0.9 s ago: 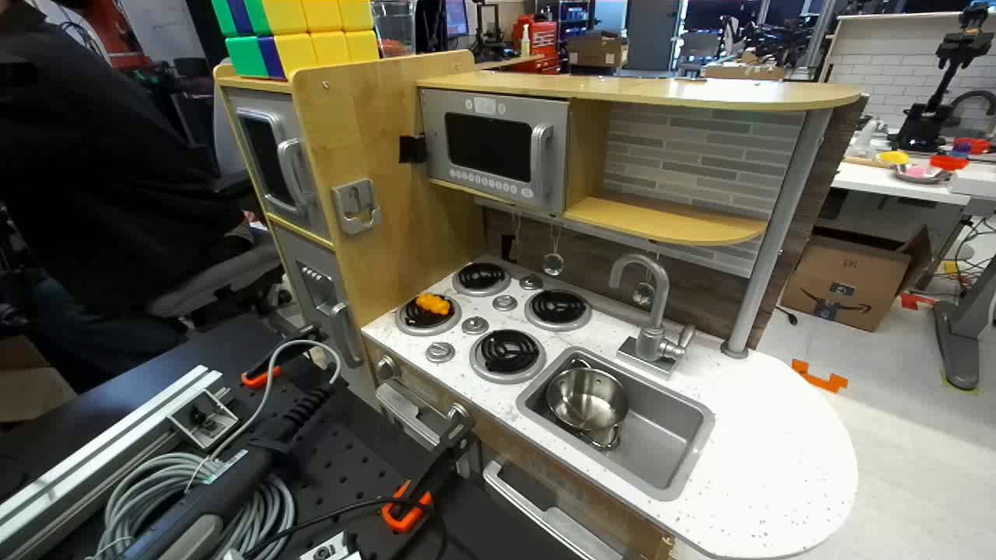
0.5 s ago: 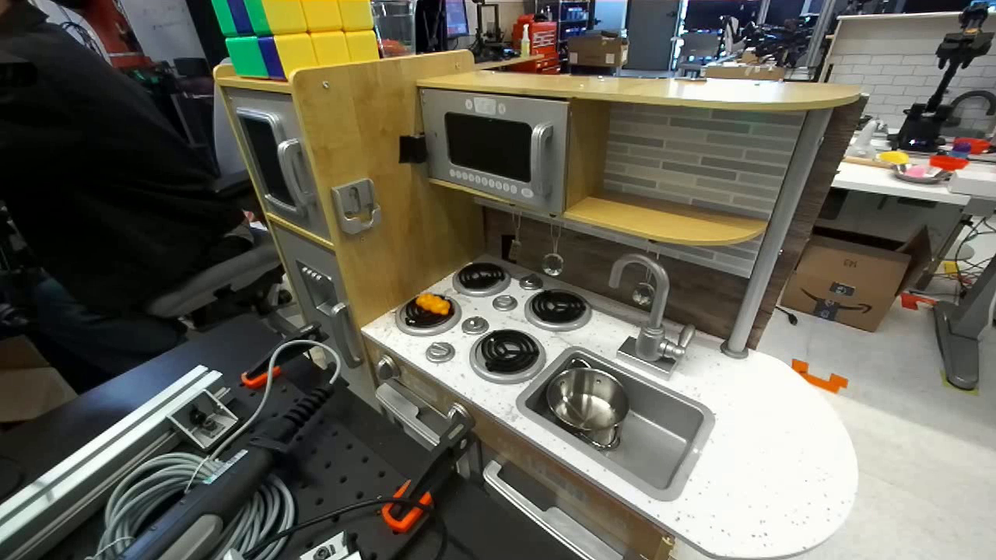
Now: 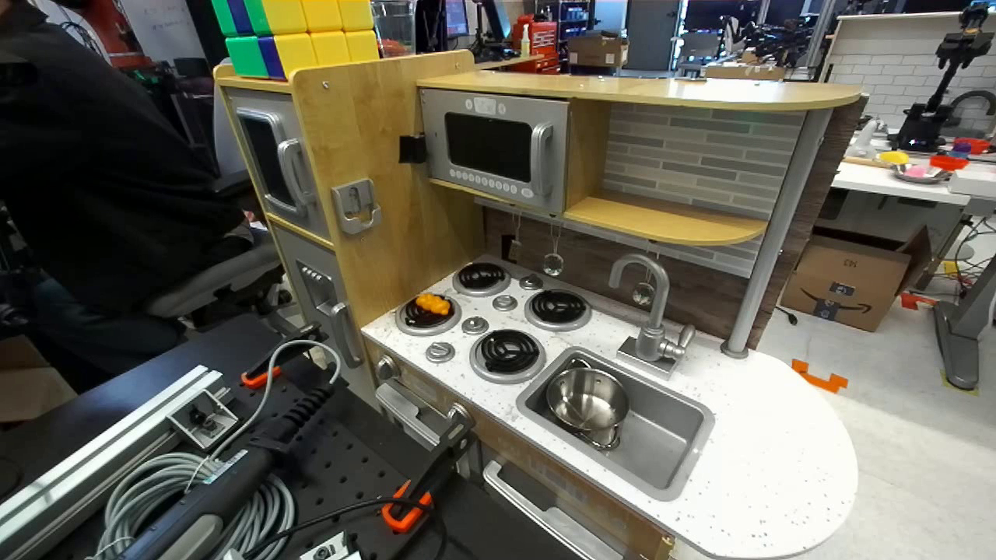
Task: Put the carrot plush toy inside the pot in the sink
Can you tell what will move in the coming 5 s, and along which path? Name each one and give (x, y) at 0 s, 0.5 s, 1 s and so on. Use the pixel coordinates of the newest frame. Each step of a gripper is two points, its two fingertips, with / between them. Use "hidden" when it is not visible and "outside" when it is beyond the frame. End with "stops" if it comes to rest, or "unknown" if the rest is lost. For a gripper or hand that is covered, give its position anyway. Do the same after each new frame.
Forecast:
gripper: outside/(514, 32) (548, 50)/(444, 72) (521, 74)/(423, 86) (504, 94)/(410, 105) (441, 181)/(372, 194) (434, 220)/(375, 231) (438, 226)/(382, 243) (421, 248)/(371, 267) (424, 254)/(374, 273) (434, 262)/(393, 281) (448, 266)/(411, 285)

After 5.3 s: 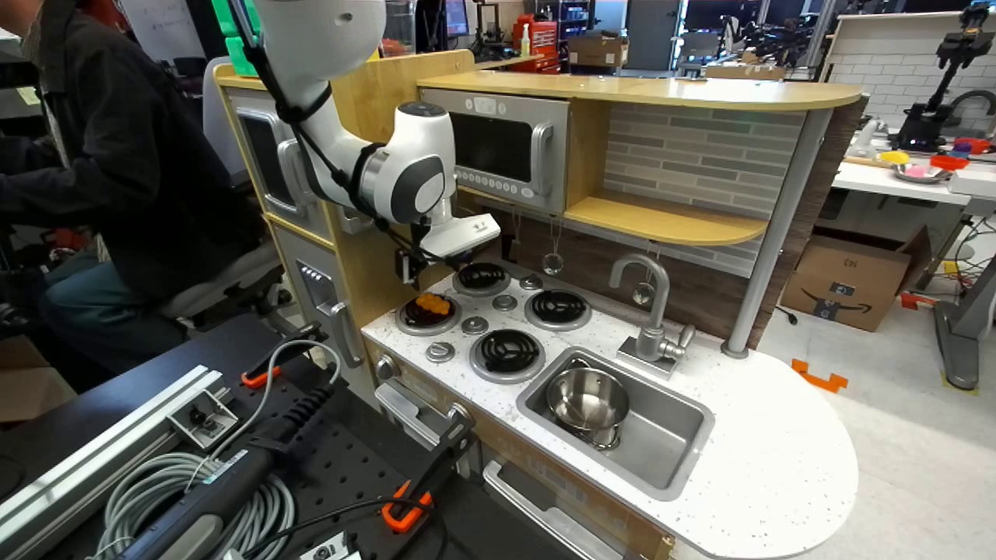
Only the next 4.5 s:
orange carrot plush toy: (433, 305) (433, 305) (435, 304) (442, 303) (453, 300) (495, 326) (542, 367) (580, 399) (582, 401) (587, 411)
gripper: (454, 269)/(418, 287) (459, 291)/(421, 302) (453, 302)/(417, 311) (451, 304)/(434, 309) (463, 303)/(445, 308) (505, 331)/(482, 335) (575, 375)/(549, 378) (596, 412)/(568, 412) (595, 404)/(569, 404) (601, 393)/(559, 395)

